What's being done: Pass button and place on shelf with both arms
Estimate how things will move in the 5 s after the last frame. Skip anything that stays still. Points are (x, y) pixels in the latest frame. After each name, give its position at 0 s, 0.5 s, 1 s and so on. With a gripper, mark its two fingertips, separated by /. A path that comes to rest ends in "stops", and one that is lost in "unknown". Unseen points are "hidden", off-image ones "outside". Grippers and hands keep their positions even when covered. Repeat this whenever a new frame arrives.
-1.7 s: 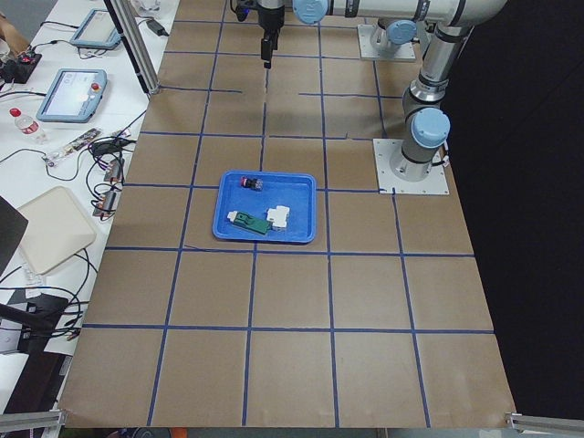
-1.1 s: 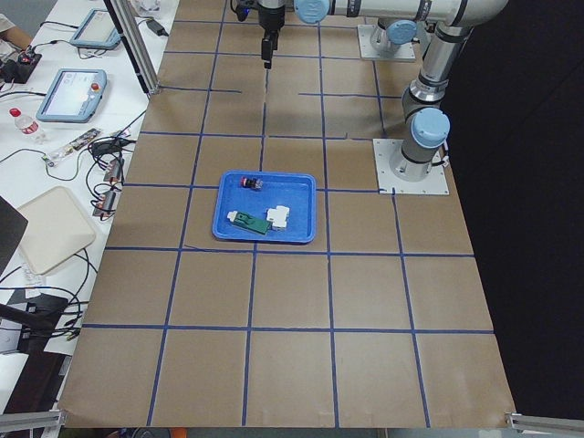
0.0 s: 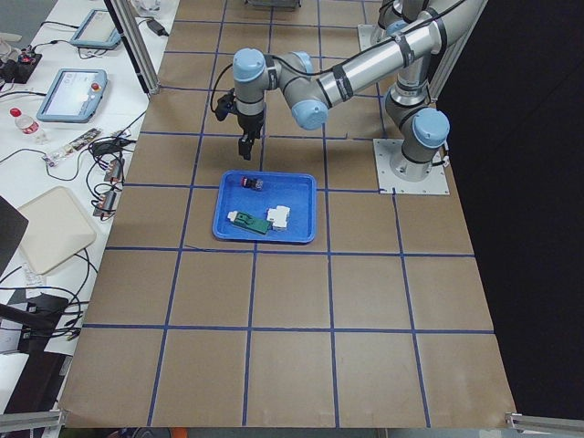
red and black push button: (252, 183) (252, 183) (252, 183) (251, 182) (246, 177) (241, 172) (238, 157) (245, 104) (251, 50) (256, 24) (260, 10)
black robot gripper: (246, 160)/(244, 151) (248, 173)/(247, 163) (249, 185)/(250, 174) (249, 194)/(251, 181) (246, 187)/(243, 175) (243, 180)/(236, 169) (241, 163)/(231, 154) (249, 108)/(238, 102) (256, 53)/(245, 50) (262, 27)/(250, 24) (266, 12)/(255, 10)

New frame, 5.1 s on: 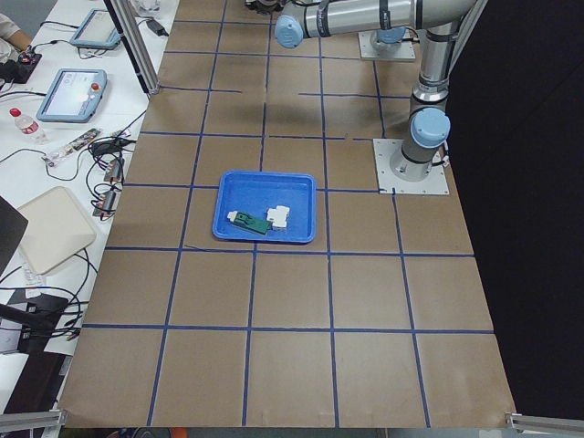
black robot gripper: (267, 8)/(255, 6) (267, 7)/(256, 5) (267, 5)/(256, 4) (267, 4)/(256, 3) (267, 4)/(256, 3) (268, 4)/(256, 3) (270, 3)/(254, 3) (272, 3)/(252, 3) (273, 4)/(250, 5) (272, 11)/(248, 12) (271, 17)/(246, 19)

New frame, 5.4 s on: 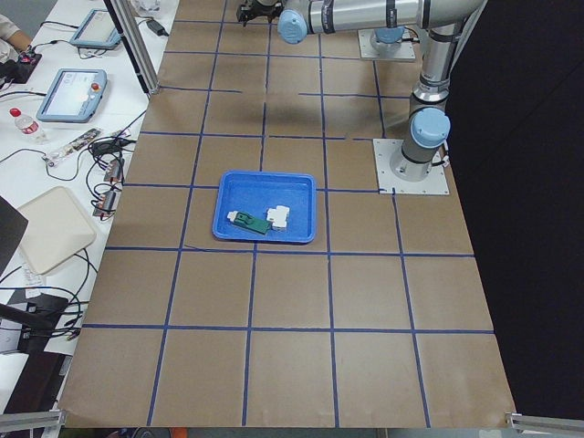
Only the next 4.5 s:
black robot gripper: (270, 22)/(245, 25) (263, 54)/(249, 50) (258, 83)/(254, 73) (265, 85)/(262, 75) (266, 81)/(264, 71) (265, 76)/(264, 67) stops

